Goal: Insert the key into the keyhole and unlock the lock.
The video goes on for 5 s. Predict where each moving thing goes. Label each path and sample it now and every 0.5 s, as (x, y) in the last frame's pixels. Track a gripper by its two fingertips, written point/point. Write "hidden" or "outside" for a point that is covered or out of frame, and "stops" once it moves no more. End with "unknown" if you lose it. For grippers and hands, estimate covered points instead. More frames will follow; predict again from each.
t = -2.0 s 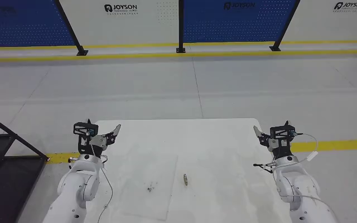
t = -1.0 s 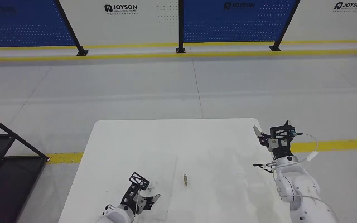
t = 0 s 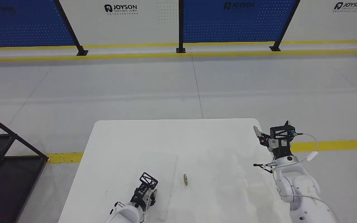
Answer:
small silver key: hidden hidden hidden hidden hidden hidden hidden hidden (150, 174) (147, 171) (144, 169)
robot's left gripper: (146, 184)/(158, 192) (148, 184)/(158, 191) (149, 185)/(156, 189) (150, 185)/(155, 189) (150, 185)/(153, 187) (151, 187)/(151, 187) (153, 173)/(153, 173) (152, 176)/(152, 176) (148, 170)/(148, 170) (142, 166)/(142, 167) (142, 166)/(142, 167)
robot's right gripper: (252, 127)/(288, 122) (252, 127)/(288, 122) (252, 127)/(288, 122) (252, 127)/(288, 122) (252, 127)/(288, 122) (252, 127)/(288, 122) (252, 127)/(288, 122) (251, 128)/(287, 123) (202, 175)/(227, 153) (177, 193)/(198, 167) (176, 194)/(198, 170)

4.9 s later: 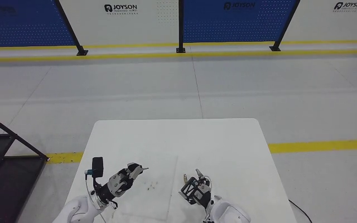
small silver key: (144, 169) (144, 169) (144, 169) (144, 169) (144, 169) (148, 169) (156, 167) (161, 168) (163, 168) stops
brass padlock: (185, 180) (185, 180) (186, 180) (187, 172) (187, 167) (188, 163) (186, 159) (182, 162) (179, 163) stops
robot's left gripper: (142, 166)/(142, 167) (142, 166)/(142, 167) (142, 166)/(142, 167) (142, 166)/(142, 167) (142, 166)/(142, 167) (145, 165)/(145, 166) (152, 164)/(152, 164) (158, 165)/(158, 165) (160, 165)/(160, 165) stops
robot's right gripper: (178, 194)/(199, 169) (174, 189)/(195, 170) (183, 177)/(184, 176) (185, 165)/(186, 164) (184, 166)/(184, 165) (184, 161)/(184, 161) (186, 155)/(186, 154) (180, 159)/(180, 158) (176, 160)/(176, 159) stops

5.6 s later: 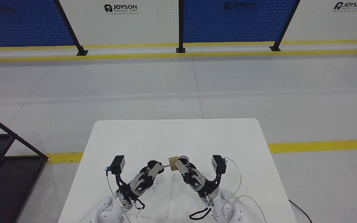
robot's left gripper: (161, 163)/(161, 164) (162, 163)/(162, 163) (163, 163)/(163, 163) (163, 159)/(162, 167) (164, 163)/(164, 167) (165, 166)/(165, 166) (166, 166)/(166, 167) (167, 166)/(167, 167) (167, 169)/(167, 169) (167, 168)/(168, 168) (159, 161)/(170, 176)

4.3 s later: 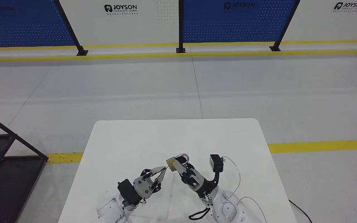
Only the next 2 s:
small silver key: (167, 167) (167, 167) (164, 167) (152, 191) (157, 185)
brass padlock: (176, 162) (176, 162) (170, 161) (153, 184) (160, 177)
robot's left gripper: (167, 168)/(167, 168) (167, 167)/(167, 168) (139, 156)/(159, 188) (107, 154)/(132, 183) (107, 154)/(132, 183)
robot's right gripper: (172, 161)/(172, 160) (172, 160)/(172, 160) (167, 160)/(167, 159) (150, 184)/(150, 184) (149, 187)/(164, 171)

